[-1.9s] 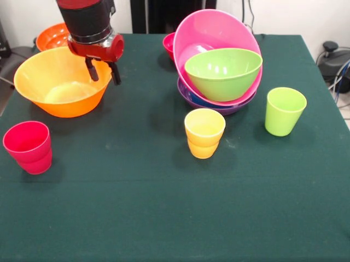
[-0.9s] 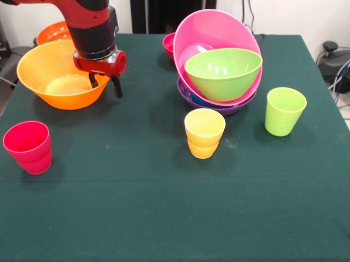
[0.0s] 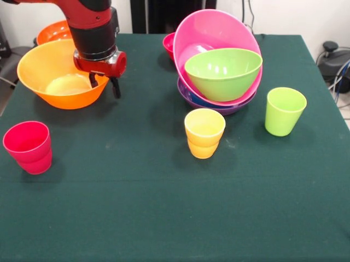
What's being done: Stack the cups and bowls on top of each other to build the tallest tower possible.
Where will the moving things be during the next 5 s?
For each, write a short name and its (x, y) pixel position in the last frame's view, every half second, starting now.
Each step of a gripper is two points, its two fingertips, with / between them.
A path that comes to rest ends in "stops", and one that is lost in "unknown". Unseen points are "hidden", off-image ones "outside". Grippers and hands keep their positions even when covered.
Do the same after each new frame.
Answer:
large yellow-orange bowl: (66, 74) (63, 75) (55, 77) (52, 79) (52, 80) (52, 80) (52, 80) (52, 80) (52, 80) (52, 78) (52, 74)
gripper: (115, 97)/(102, 95) (114, 97)/(101, 95) (92, 91)/(88, 91) (91, 90)/(74, 86) (90, 85)/(73, 81) (81, 79)/(80, 79) (85, 80)/(85, 80) (95, 82)/(77, 78) (98, 82)/(80, 78) (107, 88)/(89, 84) (114, 96)/(96, 94)

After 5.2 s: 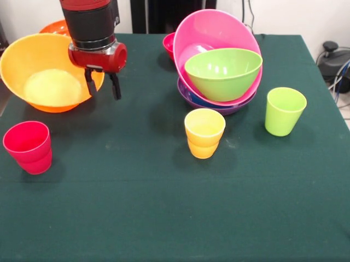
large yellow-orange bowl: (52, 73) (51, 73) (49, 76) (49, 76) (49, 76) (49, 76) (49, 76) (49, 76) (48, 76) (44, 75) (43, 75)
gripper: (116, 98)/(99, 96) (112, 97)/(95, 94) (88, 74)/(70, 70) (73, 64)/(56, 60) (79, 70)/(62, 65) (89, 83)/(73, 79) (95, 85)/(80, 82) (99, 87)/(84, 83) (101, 92)/(87, 89) (95, 91)/(85, 89) (94, 90)/(85, 88)

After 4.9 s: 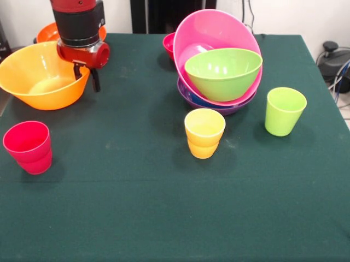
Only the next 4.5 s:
large yellow-orange bowl: (45, 75) (36, 75) (32, 65) (38, 63) (54, 48) (63, 32) (70, 18) (78, 4) (90, 9) (112, 32)
gripper: (95, 91)/(85, 88) (82, 86)/(76, 85) (63, 68)/(63, 68) (70, 61)/(70, 61) (87, 46)/(87, 46) (99, 25)/(99, 25) (111, 3)/(111, 3) outside outside (168, 3)/(168, 3)

